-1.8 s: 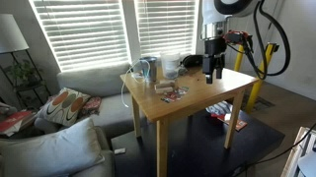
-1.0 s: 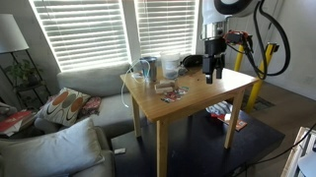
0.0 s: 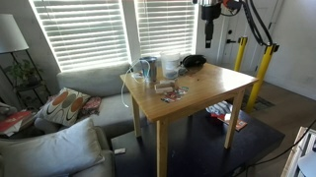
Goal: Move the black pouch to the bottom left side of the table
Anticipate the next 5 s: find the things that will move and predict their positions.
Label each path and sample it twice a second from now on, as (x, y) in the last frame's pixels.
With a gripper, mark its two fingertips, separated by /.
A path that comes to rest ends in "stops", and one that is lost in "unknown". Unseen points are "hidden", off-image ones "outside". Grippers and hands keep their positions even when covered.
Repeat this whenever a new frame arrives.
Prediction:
gripper: (208, 41)/(208, 48) (205, 36)/(207, 42) (199, 37)/(201, 43) (183, 45)/(185, 51) (180, 50)/(182, 56) (179, 56)/(181, 60) (179, 60)/(182, 63) (181, 61)/(183, 64) (181, 63)/(183, 66) (182, 64)/(182, 65) (183, 57)/(183, 58)

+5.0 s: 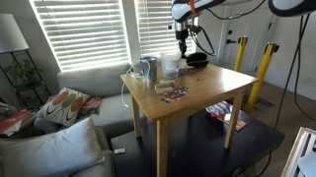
black pouch: (197, 60) (188, 52) (192, 43) (200, 39) (211, 44) (213, 46) (215, 51) (213, 57) (206, 63) (196, 74) (182, 80)
gripper: (183, 57)/(183, 58) (184, 38)/(185, 38) (190, 20)/(190, 21) (199, 19)/(200, 20) (207, 24)/(207, 25) (205, 26)/(206, 26) (208, 28)/(209, 29) (208, 33)/(210, 34) (204, 36)/(206, 37) (193, 47)/(195, 48) (170, 64)/(172, 65)

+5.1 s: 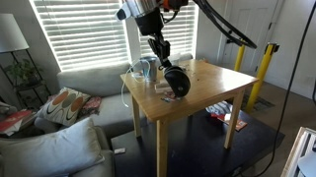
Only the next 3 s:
black pouch: (178, 82) (174, 85) (172, 90) (170, 90) stops
gripper: (166, 65)/(167, 66) (155, 76)/(156, 78) (149, 87)/(149, 88) (146, 87)/(147, 90) (145, 67)/(145, 76) (169, 36)/(168, 46) (181, 33)/(180, 44)

